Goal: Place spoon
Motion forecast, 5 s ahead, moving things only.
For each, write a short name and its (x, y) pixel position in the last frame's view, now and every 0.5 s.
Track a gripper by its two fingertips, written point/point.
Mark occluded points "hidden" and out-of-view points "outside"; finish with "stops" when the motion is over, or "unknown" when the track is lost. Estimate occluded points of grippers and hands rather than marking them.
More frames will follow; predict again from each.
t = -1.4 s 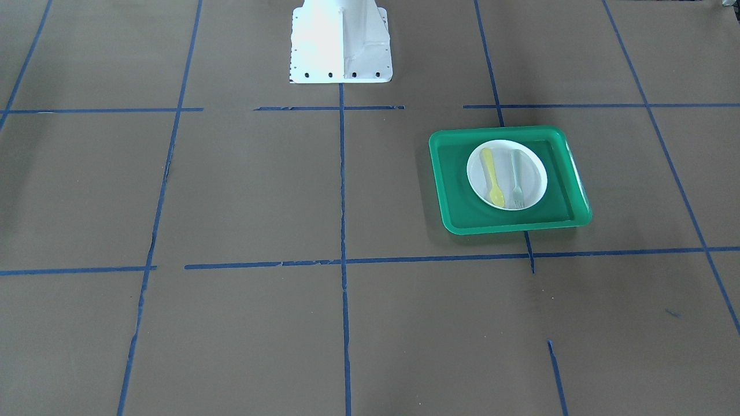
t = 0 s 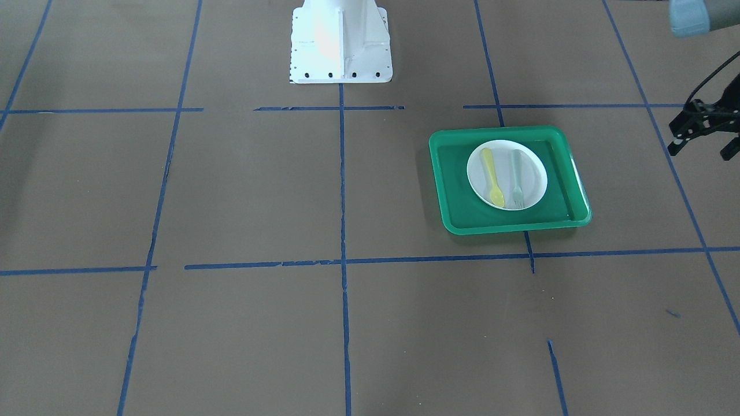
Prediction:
yellow plastic spoon: (493, 179) (493, 179) (493, 179) (493, 179) (493, 179) (493, 179) (501, 181) (496, 181) (470, 179) (450, 177) (450, 177)
black robot gripper: (673, 154)/(726, 158) (546, 173)/(591, 173) (500, 174)/(531, 174) (491, 174)/(514, 175) (490, 176)/(507, 177) (488, 177)/(500, 178) (496, 177)/(507, 177) (490, 175)/(500, 175) (464, 172)/(475, 172) (469, 170)/(485, 170) (588, 171)/(628, 172)

